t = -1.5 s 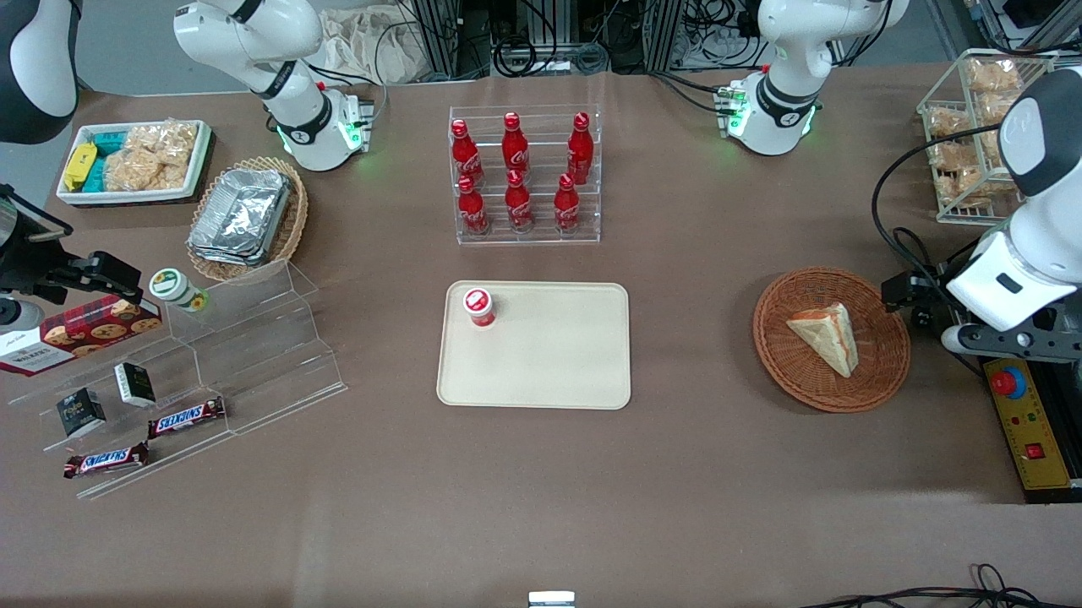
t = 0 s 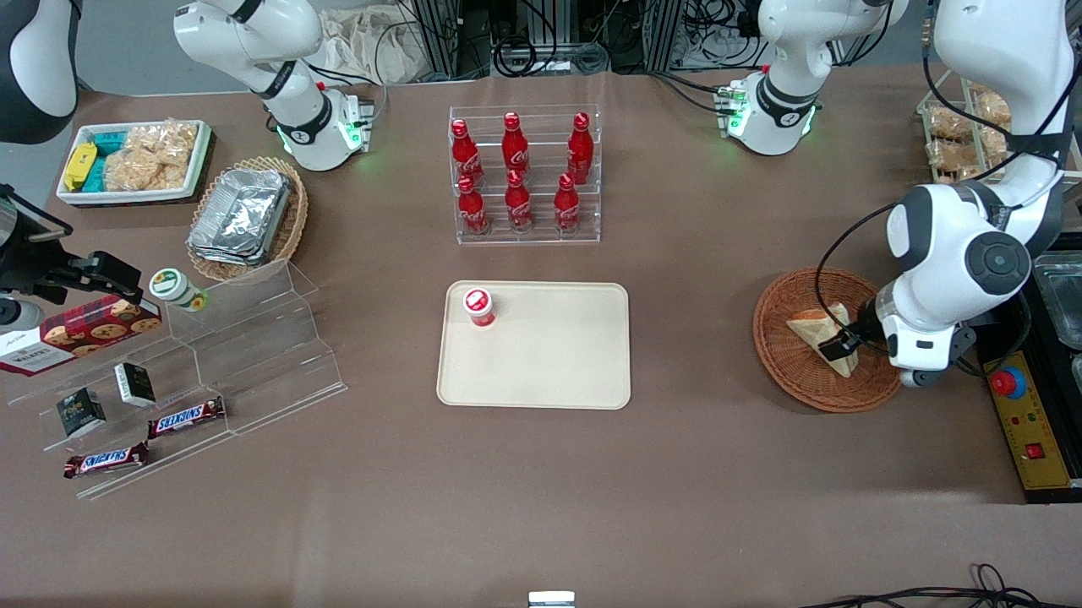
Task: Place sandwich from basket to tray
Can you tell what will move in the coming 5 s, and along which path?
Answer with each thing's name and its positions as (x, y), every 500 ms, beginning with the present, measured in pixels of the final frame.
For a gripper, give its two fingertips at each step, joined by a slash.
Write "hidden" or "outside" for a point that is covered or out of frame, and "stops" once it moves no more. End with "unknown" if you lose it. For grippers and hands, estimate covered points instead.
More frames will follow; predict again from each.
triangular wrapped sandwich: (828, 336) (828, 336) (828, 336) (828, 337) (833, 345) (852, 355) (755, 367) (640, 370) hidden hidden hidden
gripper: (832, 357)/(866, 326) (833, 358)/(861, 326) (822, 358)/(850, 325) (818, 357)/(845, 325) (830, 356)/(841, 343) (880, 360)/(887, 352) (779, 366)/(788, 360) (624, 383)/(633, 379) (598, 370)/(607, 369) (613, 346)/(622, 347) (608, 346)/(623, 347)

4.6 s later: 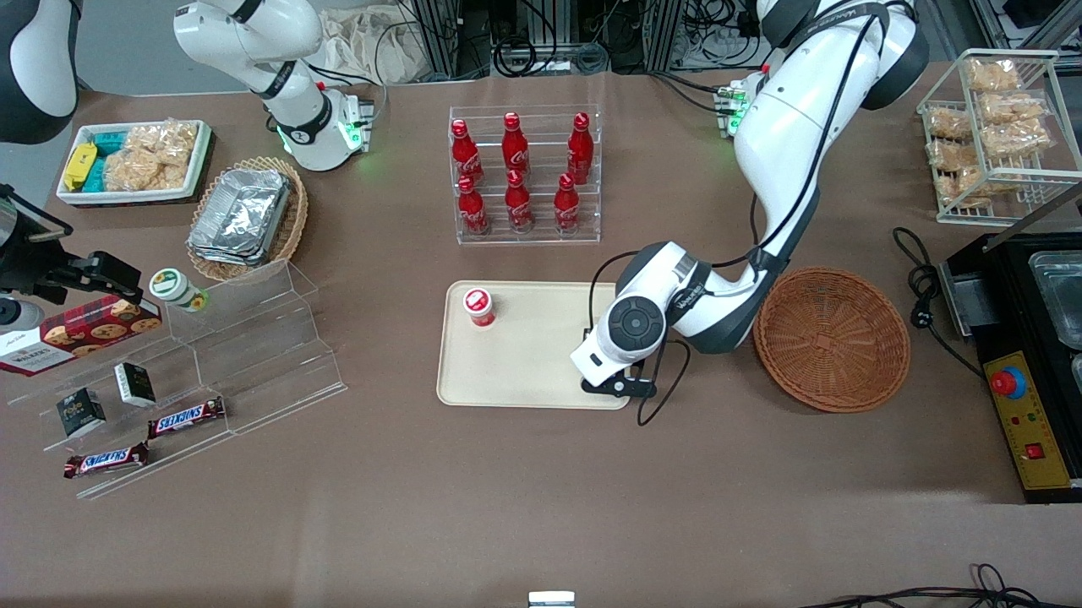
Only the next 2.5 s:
gripper: (613, 346)/(621, 347) (605, 347)/(623, 348) (590, 352)/(632, 353) (621, 376)/(672, 367) (707, 352)/(759, 338) (777, 315)/(834, 306)

